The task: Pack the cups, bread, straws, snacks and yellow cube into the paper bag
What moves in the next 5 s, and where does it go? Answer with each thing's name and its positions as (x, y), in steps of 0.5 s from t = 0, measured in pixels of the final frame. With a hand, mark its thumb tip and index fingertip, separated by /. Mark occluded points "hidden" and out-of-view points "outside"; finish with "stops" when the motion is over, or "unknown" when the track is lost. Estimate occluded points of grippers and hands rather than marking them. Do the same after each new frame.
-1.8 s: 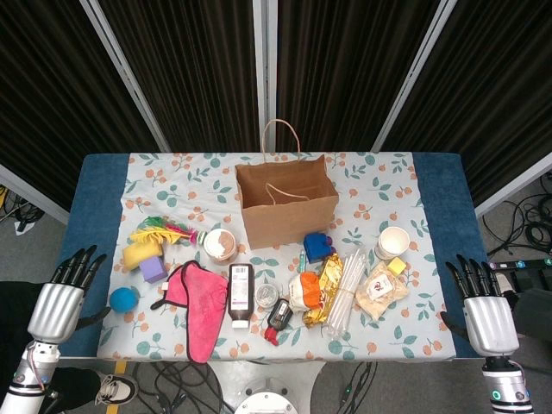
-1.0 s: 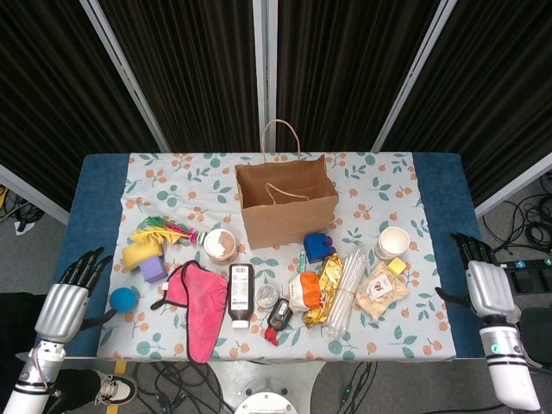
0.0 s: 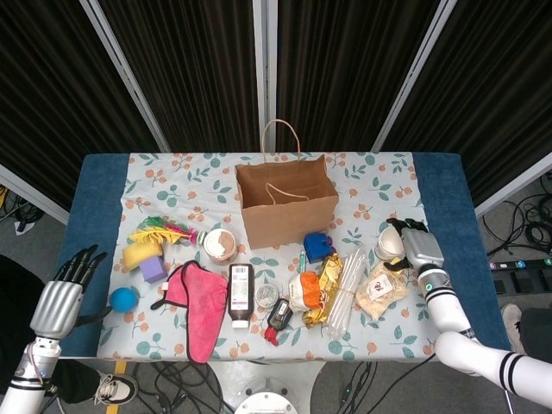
white paper cups: (392, 243) (392, 242) (393, 187) (337, 171) (298, 192) hidden hidden hidden hidden hidden hidden
bread in clear wrapper: (380, 291) (380, 291) (380, 291) (380, 291) (380, 291) (380, 291) (380, 291) (380, 291) (378, 290) (381, 284) (379, 241)
bundle of clear straws: (346, 292) (346, 292) (346, 292) (346, 292) (346, 292) (346, 292) (346, 292) (346, 292) (345, 291) (348, 284) (361, 280)
left robot hand: (112, 307)/(107, 253) (111, 309)/(104, 255) (112, 305)/(105, 252) (108, 303)/(100, 248) (106, 302)/(97, 247) (115, 306)/(107, 252) (117, 308)/(110, 254) (114, 307)/(107, 254) (111, 303)/(102, 250) stops
right robot hand: (385, 264)/(386, 221) (387, 253)/(388, 223) (387, 204)/(399, 166) (332, 190)/(336, 149) (307, 195)/(310, 137) (394, 238)/(402, 174) (407, 298)/(403, 242) (391, 312)/(382, 259) (380, 310)/(367, 259) (382, 300)/(373, 261) (381, 261)/(377, 224)

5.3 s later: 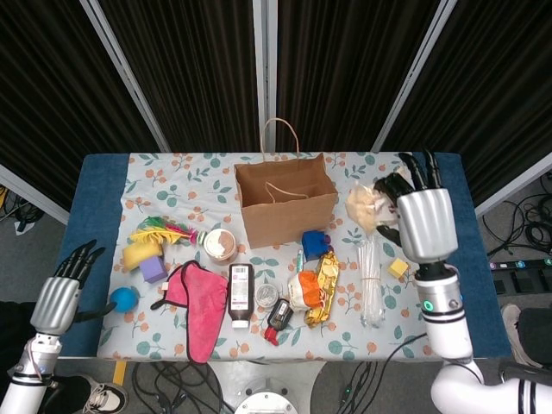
bread in clear wrapper: (374, 203) (312, 159) (281, 155) (278, 171) (281, 183) (280, 203) (271, 207) stops
left robot hand: (116, 303)/(104, 248) (109, 300)/(97, 245) (107, 298)/(94, 243) (110, 297)/(97, 242) (111, 297)/(98, 242) (110, 298)/(97, 242) (114, 298)/(101, 242) (118, 300)/(107, 244) (119, 302)/(108, 247) (113, 300)/(102, 245) (112, 297)/(100, 244)
right robot hand: (378, 227)/(374, 185) (317, 181)/(314, 138) (287, 173)/(283, 127) (286, 184)/(279, 127) (291, 187)/(287, 124) (291, 194)/(291, 128) (326, 174)/(336, 103) (379, 244)/(367, 195) (387, 288)/(370, 265) (378, 292)/(355, 275) (376, 292)/(353, 276)

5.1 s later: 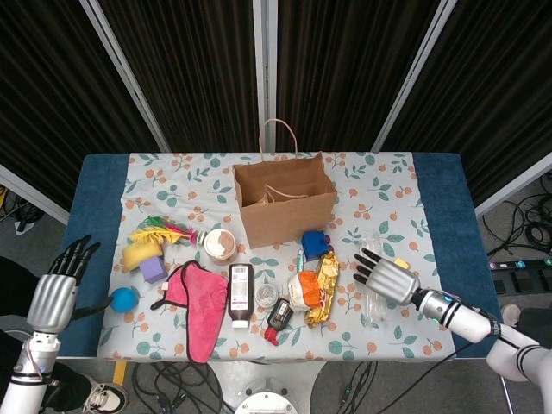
bundle of clear straws: (373, 280) (368, 276) (356, 253) (313, 176) (271, 157) (289, 159) (290, 182) (297, 191) stops
left robot hand: (112, 297)/(100, 243) (113, 297)/(101, 243) (114, 296)/(102, 242) (111, 293)/(96, 238) (105, 292)/(91, 235) (105, 292)/(91, 235) (106, 292)/(91, 235) (110, 291)/(93, 235) (110, 292)/(94, 236) (102, 292)/(85, 236) (94, 287)/(73, 233)
right robot hand: (376, 292)/(354, 276) (373, 287)/(351, 271) (366, 266)/(344, 245) (329, 196)/(321, 159) (261, 173)/(290, 134) (277, 171)/(302, 135) (278, 183)/(293, 128) (317, 208)/(325, 143) (362, 271)/(343, 227) (346, 304)/(318, 274) (321, 305)/(295, 279)

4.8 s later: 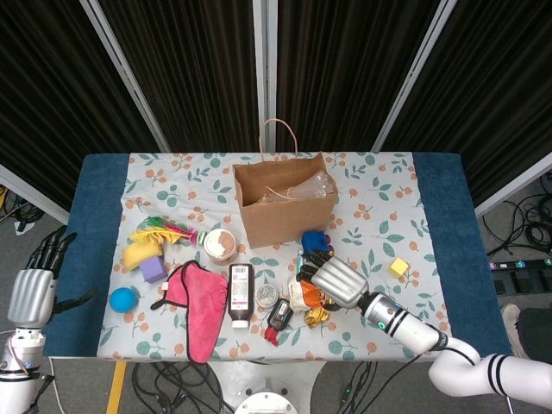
orange and white snack pouch: (304, 291) (304, 291) (298, 285) (283, 270) (280, 194) (285, 164) (269, 199) hidden hidden hidden hidden
right robot hand: (323, 306)/(298, 278) (317, 304)/(292, 282) (311, 298)/(293, 279) (299, 290)/(284, 269) (302, 226)/(288, 204) (297, 182)/(289, 160) (299, 179)/(298, 164) (307, 195)/(305, 180) (347, 272)/(329, 252) (339, 295)/(316, 280) (324, 294)/(298, 279)

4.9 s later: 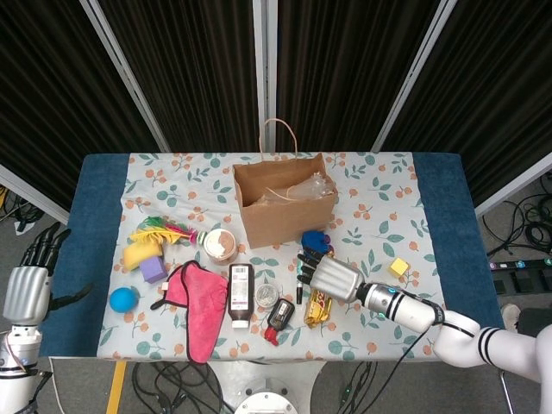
gold foil snack pack: (323, 289) (323, 289) (311, 285) (254, 271) (235, 194) (270, 163) (273, 179) (256, 203) stops
left robot hand: (91, 284)/(71, 229) (91, 285)/(70, 229) (91, 285)/(68, 231) (94, 288)/(75, 232) (97, 287)/(78, 231) (98, 285)/(80, 229) (98, 287)/(84, 231) (98, 288)/(82, 232) (106, 289)/(90, 232) (112, 290)/(95, 235) (111, 291)/(94, 235)
right robot hand: (324, 293)/(298, 278) (323, 296)/(299, 282) (314, 292)/(294, 278) (272, 273)/(251, 249) (256, 216)/(246, 173) (276, 182)/(282, 146) (275, 195)/(281, 164) (277, 199)/(282, 158) (342, 203)/(347, 153) (406, 265)/(396, 230) (412, 282)/(395, 251)

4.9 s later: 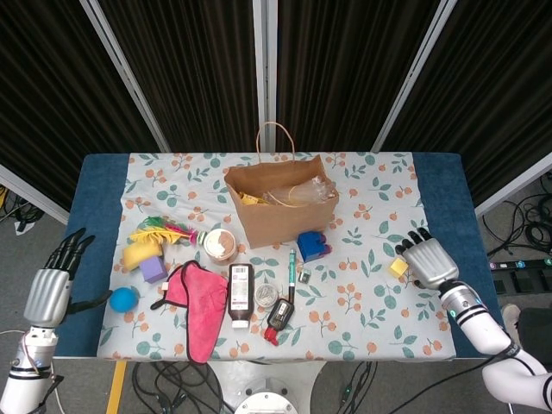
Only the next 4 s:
yellow cube: (398, 267) (398, 267) (398, 267) (397, 267) (392, 265) (364, 196) (296, 180) hidden hidden
left robot hand: (112, 291)/(95, 235) (108, 292)/(91, 235) (104, 292)/(87, 235) (102, 291)/(86, 235) (102, 288)/(85, 232) (109, 291)/(91, 235) (99, 288)/(81, 232) (97, 288)/(80, 231) (111, 300)/(100, 246)
right robot hand: (414, 282)/(397, 251) (406, 280)/(388, 250) (402, 279)/(384, 251) (402, 279)/(386, 254) (398, 275)/(382, 251) (364, 210)/(364, 189) (295, 193)/(299, 170) (294, 188)/(300, 134) (414, 263)/(420, 207)

